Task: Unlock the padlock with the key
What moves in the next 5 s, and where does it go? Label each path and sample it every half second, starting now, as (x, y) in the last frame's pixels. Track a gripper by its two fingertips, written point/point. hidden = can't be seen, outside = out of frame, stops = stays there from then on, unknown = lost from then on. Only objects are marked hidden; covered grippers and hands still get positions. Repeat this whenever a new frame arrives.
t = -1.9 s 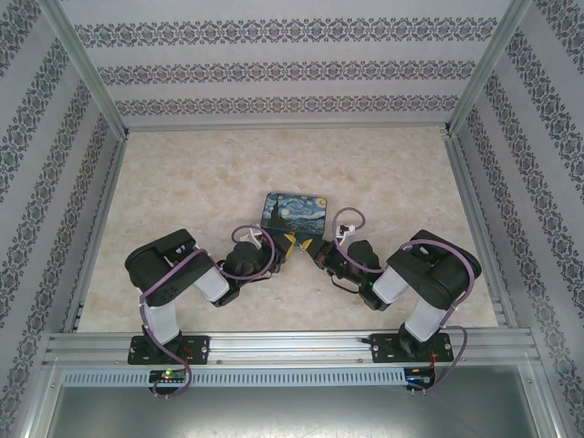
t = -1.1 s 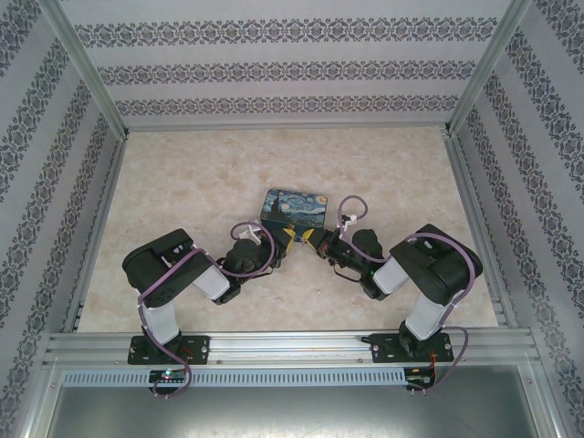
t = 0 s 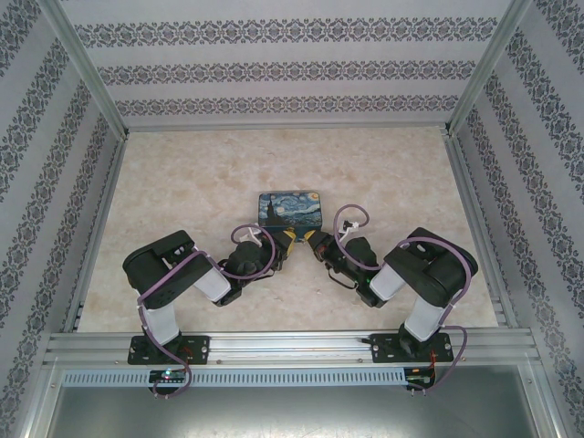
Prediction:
robot's left gripper: (294, 237)/(294, 236) (294, 237)/(295, 236) (295, 237)/(295, 236) (292, 233)/(293, 232) (293, 234)/(294, 233) (295, 235)/(295, 234) (297, 237)/(297, 236) (299, 239)/(299, 238) (299, 244)/(299, 243) (299, 247)/(299, 246) (300, 248)/(300, 247)
robot's right gripper: (306, 235)/(306, 235) (305, 238)/(305, 239) (305, 238)/(305, 239) (301, 234)/(302, 234) (304, 234)/(304, 234) (305, 233)/(305, 233) (304, 234)/(304, 234) (305, 233)/(309, 243) (316, 241)/(322, 249) (315, 249)/(331, 248) (311, 265)/(324, 258)

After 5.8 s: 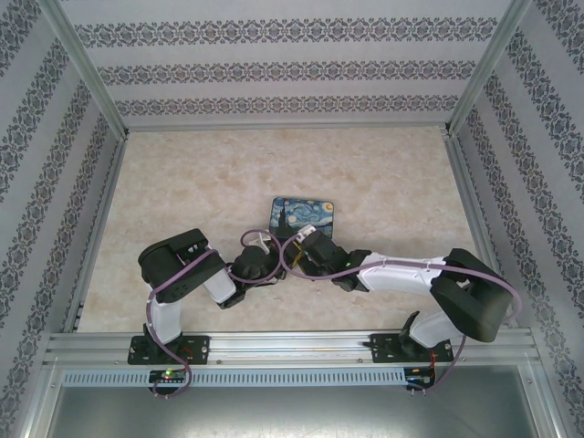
Starry Night tin box: (301, 222) (301, 221) (303, 222) (304, 224) (301, 214) stops
robot's left gripper: (301, 249)/(302, 248) (302, 247)/(302, 246) (302, 248)/(302, 247) (295, 257)/(300, 250) (274, 251)/(287, 240) (261, 241)/(279, 231) (260, 239)/(279, 229) (260, 238)/(279, 228) (261, 229)/(282, 221) (255, 225)/(279, 221) (255, 227)/(280, 224)
robot's right gripper: (304, 260)/(313, 253) (310, 255)/(311, 254) (310, 251)/(327, 248) (303, 255)/(319, 256) (303, 232)/(319, 236) (309, 236)/(322, 240) (303, 244)/(315, 246) (303, 242)/(306, 242) (307, 242)/(308, 242) stops

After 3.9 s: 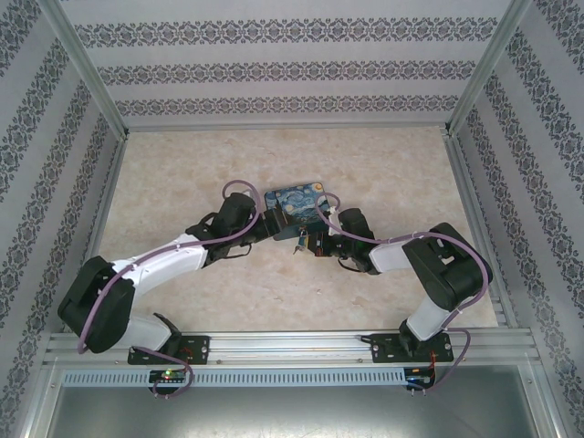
small silver key: (298, 249) (299, 249) (299, 248) (299, 247) (300, 245) (302, 240) stops
robot's right gripper: (307, 242)/(307, 242) (308, 242)/(308, 242) (308, 241)/(309, 242) (310, 239)/(311, 240) (312, 236)/(312, 236) (317, 230)/(317, 231) (326, 223)/(326, 223) (318, 226)/(323, 231) (312, 232)/(319, 235) (306, 230)/(310, 232) (307, 233)/(311, 234)

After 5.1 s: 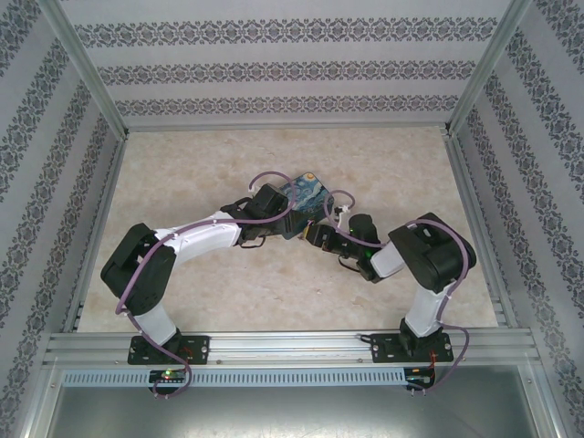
Starry Night tin box: (301, 205) (300, 205) (299, 203) (298, 203) (297, 203) (294, 202) (291, 201) (287, 200) stops
small blue padlock: (308, 228) (306, 227) (306, 226) (307, 226) (307, 225) (306, 223) (304, 222) (303, 220) stops
robot's right gripper: (306, 231)/(313, 234) (304, 222)/(315, 226) (303, 225)/(310, 227) (304, 228)/(311, 232) (311, 226)/(319, 232) (305, 217)/(316, 222) (303, 213)/(314, 216) (299, 222)/(307, 224) (304, 219)/(312, 223) (312, 214)/(320, 219) (304, 215)/(313, 218)

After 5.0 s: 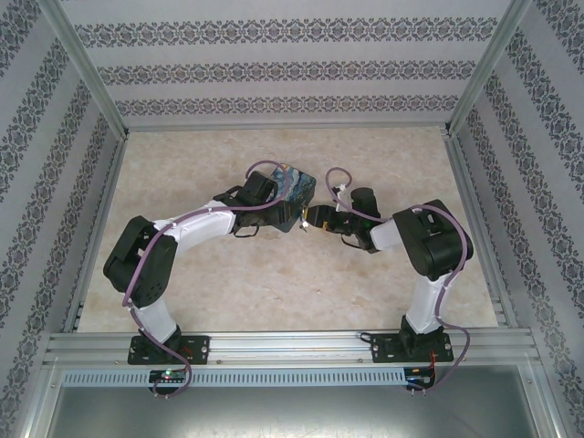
small silver key: (304, 226) (303, 226) (301, 226) (300, 225) (298, 224) (295, 223) (294, 222) (294, 221) (294, 220) (296, 219) (298, 217)
robot's right gripper: (304, 215)/(313, 218) (299, 214)/(308, 217) (301, 217)/(306, 219) (302, 217)/(306, 218) (304, 216)/(305, 217) (298, 213)/(304, 216) (296, 213)/(303, 215) (300, 213)/(301, 213) (302, 211)/(303, 211) (305, 207)/(305, 208) (308, 204)/(308, 205)

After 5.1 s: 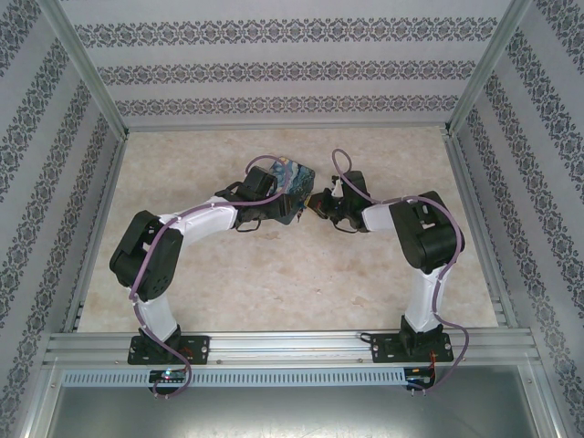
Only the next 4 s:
small blue padlock: (302, 205) (308, 203) (318, 190) (339, 197) (357, 210) stops
small silver key: (298, 216) (302, 214) (313, 201) (328, 204) (345, 211) stops
robot's left gripper: (265, 210)/(284, 208) (266, 210)/(285, 208) (269, 209)/(287, 207) (269, 209)/(288, 207) (265, 219)/(287, 216) (244, 198)/(275, 196) (160, 205)/(196, 200) (160, 215)/(192, 211) (169, 209)/(200, 207)
robot's right gripper: (308, 203)/(308, 204) (312, 204)/(312, 204) (319, 193)/(319, 193) (344, 200)/(344, 200) (357, 203)/(368, 216) (371, 183)/(393, 202) (400, 195)/(431, 207) (393, 200)/(424, 206) (382, 198)/(413, 200)

